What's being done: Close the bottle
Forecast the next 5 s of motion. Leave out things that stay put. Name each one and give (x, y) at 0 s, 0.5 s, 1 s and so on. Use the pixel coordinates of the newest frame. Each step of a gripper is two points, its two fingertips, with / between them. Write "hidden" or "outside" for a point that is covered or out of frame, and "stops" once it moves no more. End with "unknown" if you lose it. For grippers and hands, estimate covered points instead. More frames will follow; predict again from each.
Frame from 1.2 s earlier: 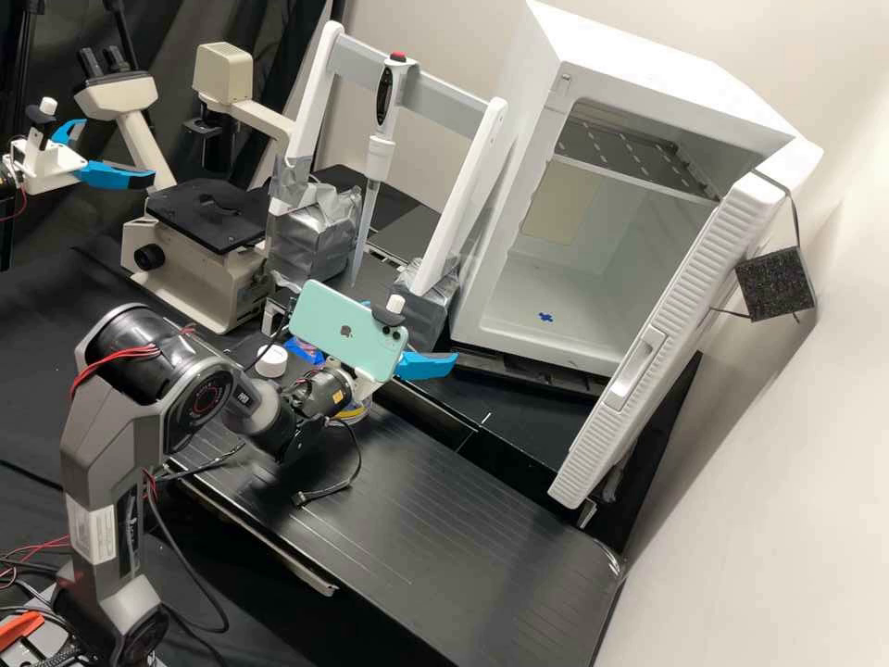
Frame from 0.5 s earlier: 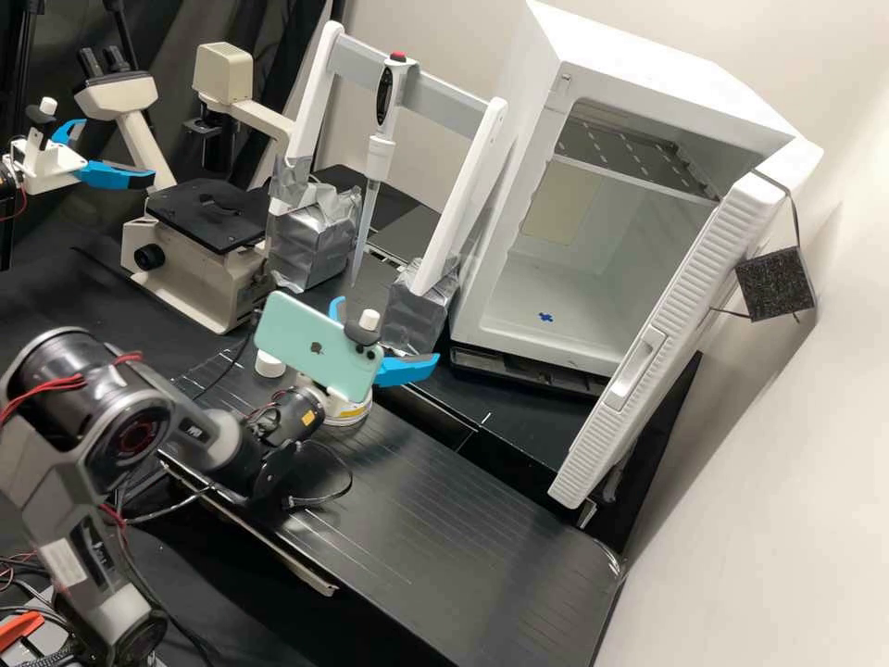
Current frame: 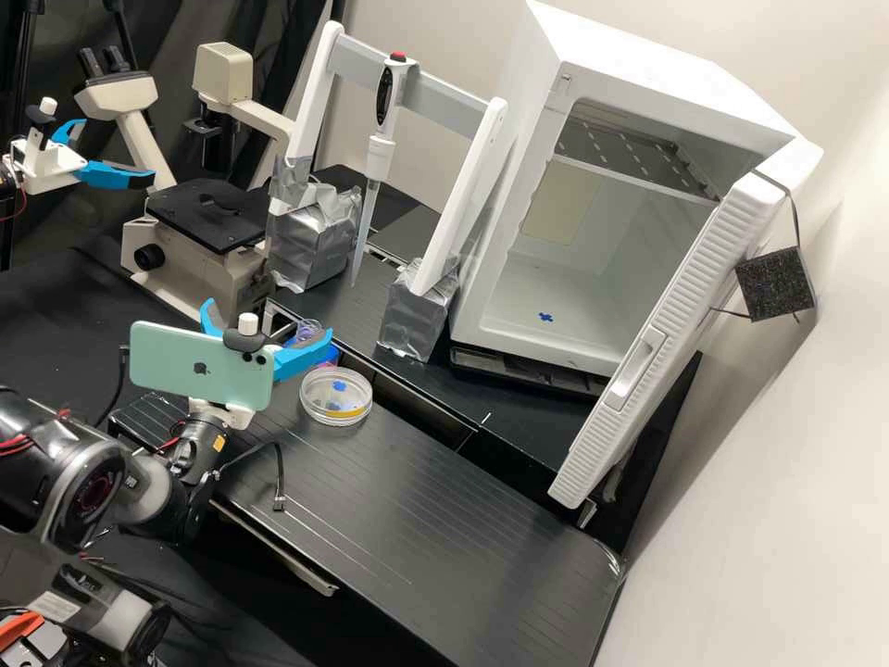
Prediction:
white bottle cap: (272, 361) (272, 361) (272, 361) (273, 360) (279, 354) (284, 349) (282, 344) (288, 327) (297, 307) (312, 297) (317, 308)
robot's right gripper: (334, 337)/(211, 305) (321, 355)/(202, 330) (277, 340)/(261, 336) (275, 337)/(259, 333) (288, 341)/(272, 337) (296, 345)/(280, 340) (293, 341)/(277, 336) (295, 336)/(279, 332) (309, 290)/(293, 285) (325, 287)/(310, 281) (325, 296)/(310, 291)

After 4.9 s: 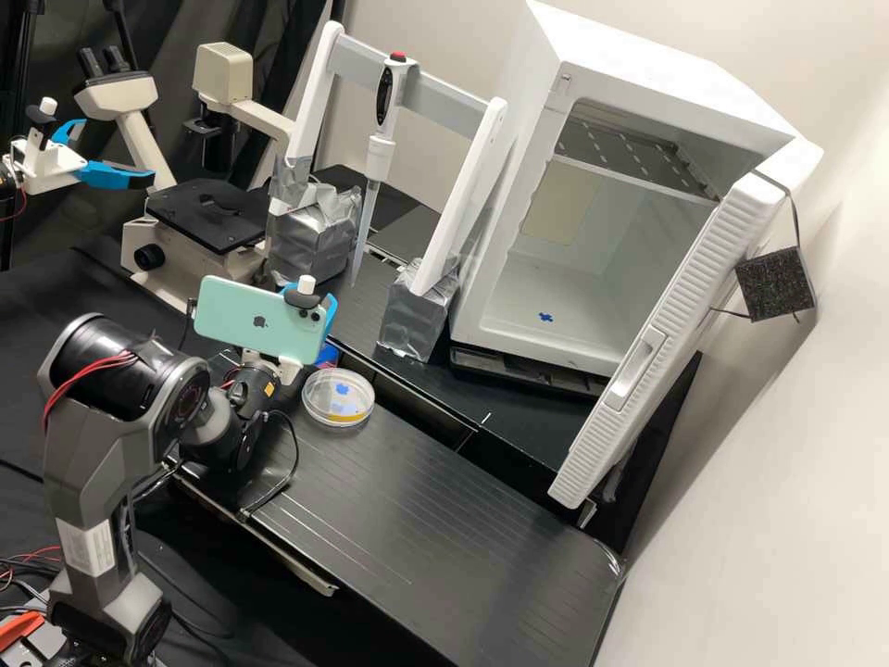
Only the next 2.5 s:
white bottle cap: (317, 306) (320, 318) (315, 320) (315, 320) (312, 322) (308, 324)
robot's right gripper: (325, 296)/(310, 290) (331, 303)/(316, 298) (328, 306)/(313, 300) (370, 330)/(263, 292) (373, 329)/(264, 289) (385, 340)/(274, 285)

